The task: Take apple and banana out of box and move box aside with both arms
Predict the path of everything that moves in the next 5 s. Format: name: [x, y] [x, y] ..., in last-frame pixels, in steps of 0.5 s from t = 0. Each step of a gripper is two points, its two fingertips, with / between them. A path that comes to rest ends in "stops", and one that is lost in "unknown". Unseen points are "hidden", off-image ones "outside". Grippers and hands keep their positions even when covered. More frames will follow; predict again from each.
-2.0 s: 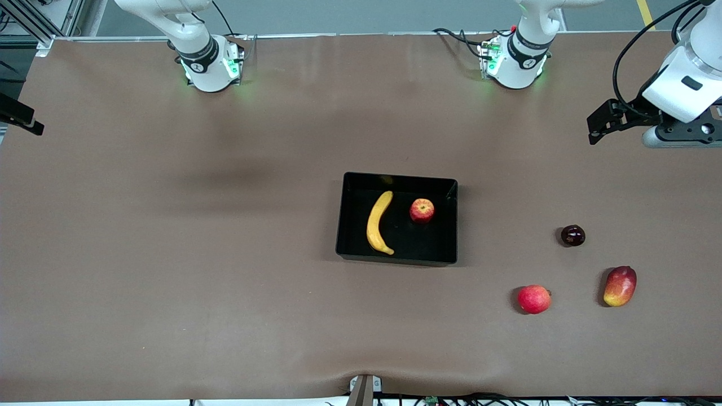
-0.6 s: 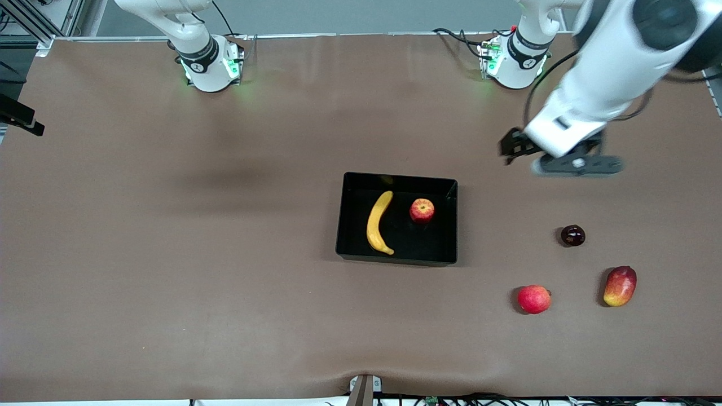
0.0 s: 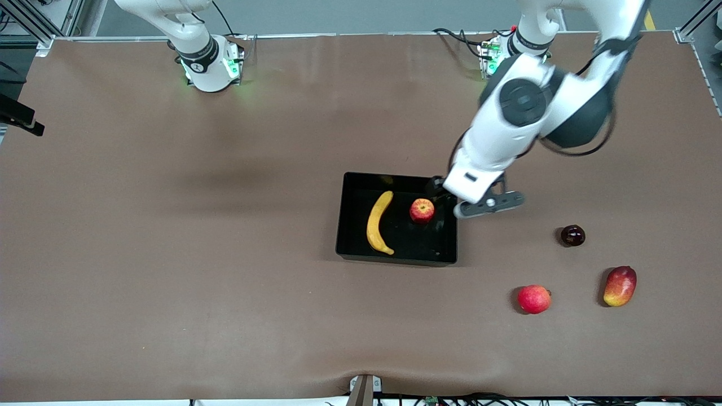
red-yellow apple: [422, 210] [422, 210] hidden hidden hidden [440, 226] [473, 230] [514, 237] [535, 244] [552, 253] [552, 257]
robot's left gripper: [435, 199]/[470, 192] [408, 212]/[438, 201] [409, 213]/[437, 201] [406, 213]/[434, 202] [408, 215]/[430, 206] [416, 222]/[438, 213] [456, 230]/[482, 221] [513, 236]/[540, 230] [537, 243]/[563, 237] [543, 254]/[567, 250] [542, 259]/[565, 255]

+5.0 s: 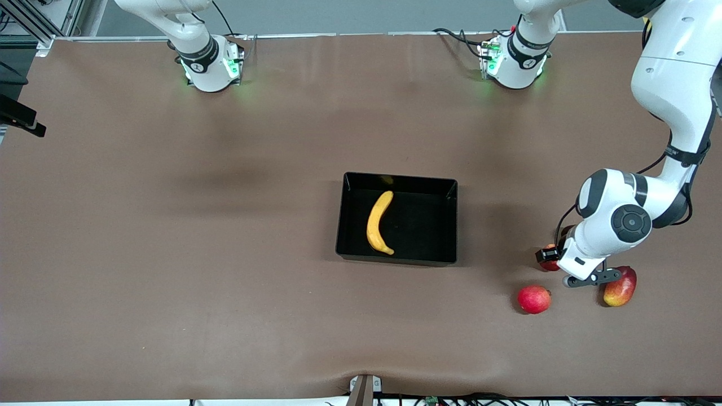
yellow banana: [379, 223] [379, 223] [379, 223] [379, 223] [379, 223] [379, 223] [379, 223] [381, 225] [390, 230] [403, 235] [474, 265]
robot's left gripper: [542, 260]/[565, 256] [546, 267]/[577, 262] [520, 251]/[556, 249] [443, 223]/[478, 224] [382, 196]/[414, 198] [373, 207]/[403, 210] [367, 210]/[395, 212] [373, 213]/[385, 214] [370, 221]/[382, 222] [385, 219]/[398, 219] [455, 244]/[470, 245]
robot's right gripper: outside/[42, 132] outside/[42, 133] outside/[42, 133] outside/[42, 133] outside/[43, 134] outside/[44, 138] [1, 139]/[47, 140] [26, 153]/[69, 154] [21, 165]/[65, 165] [50, 165]/[88, 164] [123, 173]/[161, 175]

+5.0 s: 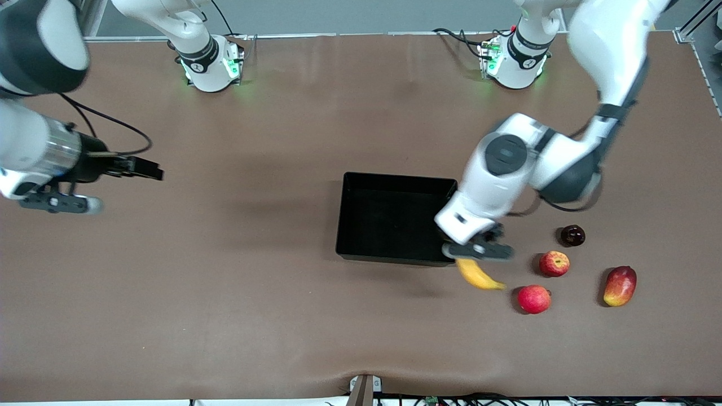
yellow banana: [475, 265] [549, 290] [579, 297] [584, 303] [581, 303] [580, 299] stops
black box: [397, 219] [397, 219] [397, 219] [397, 219] [397, 219] [394, 224] [354, 231] [256, 236] [180, 233] [159, 226] [159, 221]
robot's left gripper: [456, 244]/[470, 245] [530, 262]/[545, 265] [567, 269]/[581, 274] [579, 277]/[591, 285] [574, 279]/[586, 287] [574, 277]/[586, 284] [573, 276]/[596, 289] [577, 280]/[612, 297] [577, 266]/[615, 277] [586, 237]/[629, 243] [603, 212]/[652, 216]
robot's right gripper: [123, 173]/[161, 176] [197, 199]/[232, 198] [269, 213]/[302, 213] [326, 213]/[356, 216] [340, 213]/[354, 214] [339, 218]/[341, 219] [298, 224]/[300, 224] [194, 224]/[196, 224] [120, 221]/[122, 222] [109, 224]/[110, 225] [96, 227]/[111, 226]

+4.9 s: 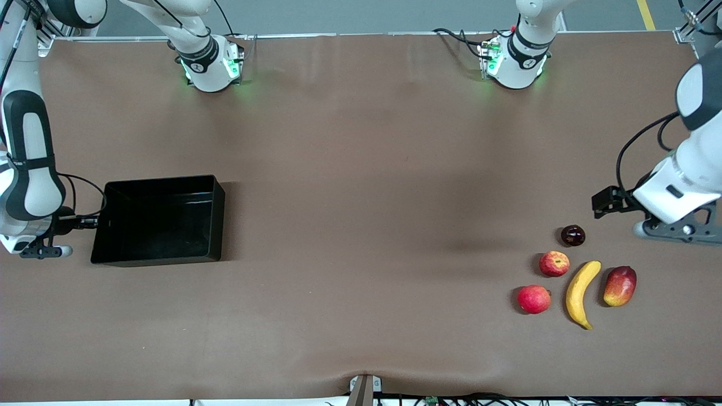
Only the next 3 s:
robot's left gripper: [596, 216]/[643, 220] [615, 205]/[665, 209] [620, 176]/[673, 178] [626, 162]/[678, 162] [616, 141]/[667, 142] [598, 127]/[649, 130] [609, 131]/[660, 133]
robot's right gripper: [102, 224]/[112, 224] [59, 245]/[89, 237] [48, 253]/[88, 242] [10, 168]/[57, 165] outside/[44, 126] [3, 132]/[54, 128] outside/[35, 124]

